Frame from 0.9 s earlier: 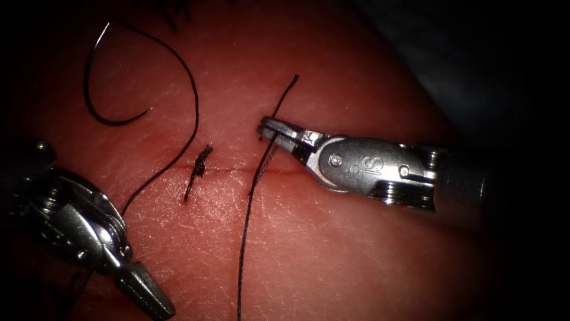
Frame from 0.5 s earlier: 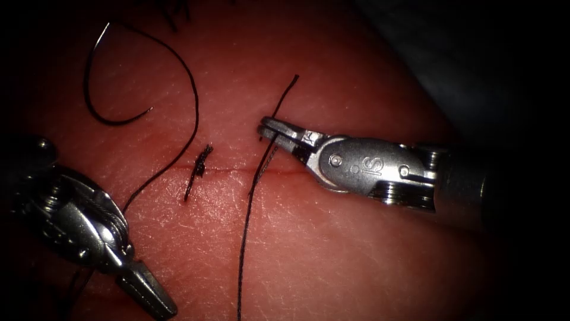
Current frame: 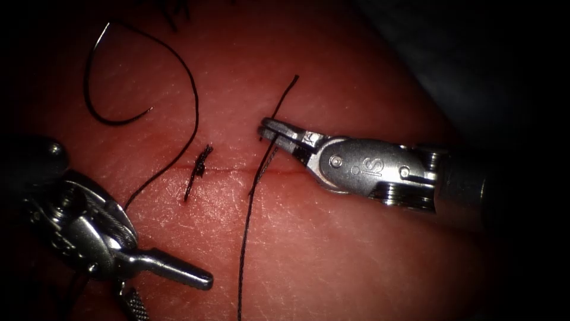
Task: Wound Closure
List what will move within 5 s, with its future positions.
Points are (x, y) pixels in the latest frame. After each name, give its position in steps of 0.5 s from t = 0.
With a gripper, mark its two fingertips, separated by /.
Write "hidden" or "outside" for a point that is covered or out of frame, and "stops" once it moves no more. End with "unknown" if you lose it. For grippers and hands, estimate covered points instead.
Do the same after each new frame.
black suture thread: (250, 196) (249, 196) (240, 190) (237, 189) (235, 190) (226, 188) (217, 186) (178, 151) (151, 130) (147, 118) (147, 111)
left gripper: (211, 282)/(153, 320) (229, 261)/(181, 320) (242, 270)/(204, 320) (261, 277)/(220, 320) (280, 293)/(233, 320) (255, 299)/(227, 318) (230, 306)/(221, 315) (164, 255)/(160, 266) (131, 223)/(127, 233) (118, 212)/(114, 223) (111, 208)/(108, 218)
right gripper: (264, 121)/(259, 131) (264, 122)/(259, 132) (265, 115)/(259, 124) (262, 118)/(256, 126) (260, 118)/(255, 126) (262, 120)/(257, 128) (264, 122)/(260, 131) (260, 146)/(256, 155) (233, 183)/(228, 193) (243, 173)/(226, 211) (255, 160)/(230, 218)

